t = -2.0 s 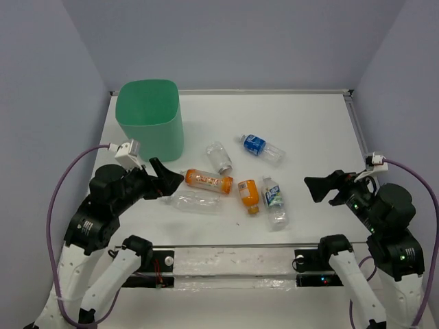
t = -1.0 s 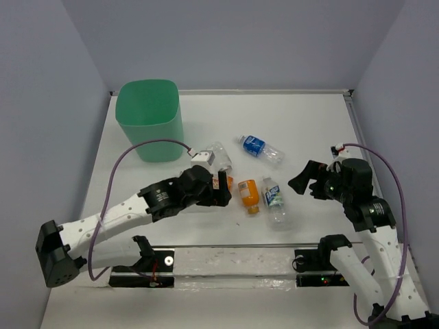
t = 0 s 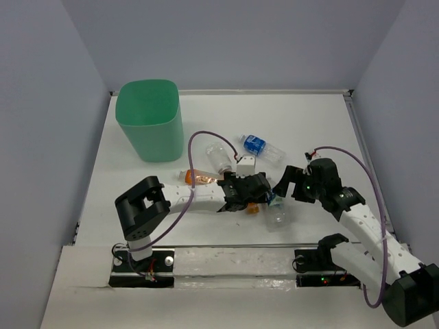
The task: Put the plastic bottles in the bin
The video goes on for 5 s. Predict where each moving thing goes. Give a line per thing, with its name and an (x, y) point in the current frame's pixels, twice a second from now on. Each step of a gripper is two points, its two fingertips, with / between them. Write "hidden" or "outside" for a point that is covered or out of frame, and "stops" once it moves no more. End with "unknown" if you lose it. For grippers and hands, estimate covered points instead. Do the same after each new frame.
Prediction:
small orange juice bottle: (249, 196) (249, 196) (249, 197) (251, 187) (203, 111) (140, 82) (165, 121) (160, 125) stops
water bottle with green and blue label: (274, 203) (274, 203) (275, 203) (278, 195) (275, 186) (245, 164) (195, 97) (154, 83) (143, 118) (147, 135) hidden
robot's left gripper: (235, 190)/(259, 192) (239, 189)/(258, 189) (239, 189)/(257, 190) (241, 179)/(259, 180) (180, 97)/(199, 88) (119, 80)/(139, 66) (116, 106)/(140, 91) (149, 180)/(167, 167) (167, 186)/(184, 175) (198, 160)/(220, 153) (205, 159)/(226, 153)
robot's right gripper: (272, 189)/(291, 193) (266, 193)/(286, 197) (265, 195)/(284, 196) (272, 189)/(283, 189) (270, 182)/(280, 183) (240, 165)/(250, 163) (189, 94)/(200, 91) (150, 73)/(159, 68) (137, 107)/(154, 94) (255, 113)/(274, 109) (261, 142)/(279, 135)

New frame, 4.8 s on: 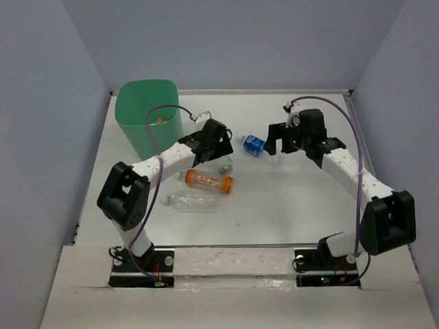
short clear bottle with silver cap: (219, 158) (219, 158) (219, 153) (203, 118) (185, 105) (171, 116) (160, 125) stops
bottle with blue label: (262, 149) (261, 149) (260, 148) (260, 143) (239, 128) (205, 109) (171, 89) (152, 81) (151, 105) (152, 116) (152, 117)
robot's left gripper: (206, 156)/(227, 149) (205, 159)/(226, 153) (206, 156)/(225, 151) (201, 118)/(222, 111) (115, 81)/(135, 65) (113, 99)/(133, 82) (98, 96)/(120, 77) (121, 125)/(143, 114) (132, 133)/(156, 126) (170, 166)/(189, 157) (183, 176)/(200, 164)
robot's right gripper: (263, 146)/(282, 141) (257, 147)/(274, 139) (254, 146)/(265, 141) (254, 144)/(261, 141) (237, 128)/(245, 123) (200, 117)/(207, 111) (169, 91)/(177, 85) (148, 78)/(156, 73) (146, 100)/(161, 89) (217, 152)/(220, 149) (233, 194)/(242, 182)

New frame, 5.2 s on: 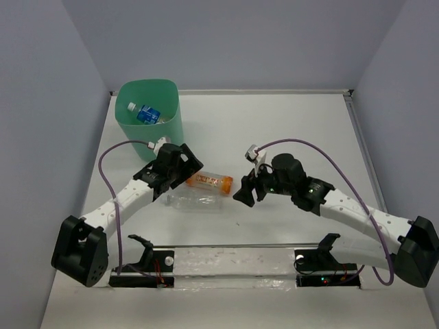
tall bottle with orange label: (206, 181) (207, 180) (209, 177) (198, 109) (147, 75) (130, 90) (145, 103) (148, 105) (143, 101) stops
clear unlabeled bottle: (192, 202) (193, 203) (193, 202) (193, 202) (192, 202) (191, 202) (188, 200) (186, 186) (171, 137) (156, 92) (154, 82)
robot's left gripper: (184, 177)/(201, 164) (188, 182)/(206, 169) (193, 175)/(208, 165) (206, 114)/(222, 106) (118, 71)/(134, 56) (98, 88)/(116, 73) (112, 92)/(135, 78) (115, 91)/(138, 76) (107, 95)/(131, 92) (132, 119)/(154, 120) (133, 121)/(155, 123)
robot's right gripper: (232, 196)/(241, 184) (231, 203)/(240, 190) (228, 210)/(237, 196) (238, 206)/(247, 189) (205, 201)/(216, 182) (181, 200)/(187, 179) (179, 207)/(184, 191) (180, 203)/(186, 187) (159, 146)/(172, 129) (139, 77)/(157, 66) (139, 82)/(154, 71)

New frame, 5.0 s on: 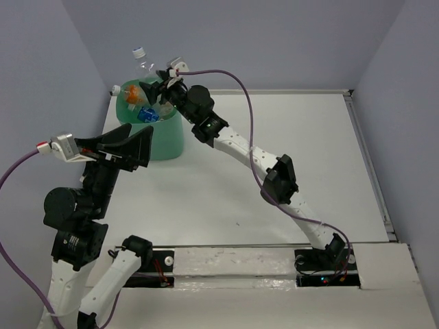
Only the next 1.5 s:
clear unlabeled bottle: (154, 82) (159, 106) (167, 104) (167, 104)
robot's left gripper: (132, 121)/(154, 123) (125, 119)/(148, 119) (116, 115)/(140, 115) (152, 138)/(173, 141)
robot's right gripper: (139, 82)/(154, 71) (139, 101)/(158, 85) (192, 122)/(212, 101) (268, 177)/(284, 161)

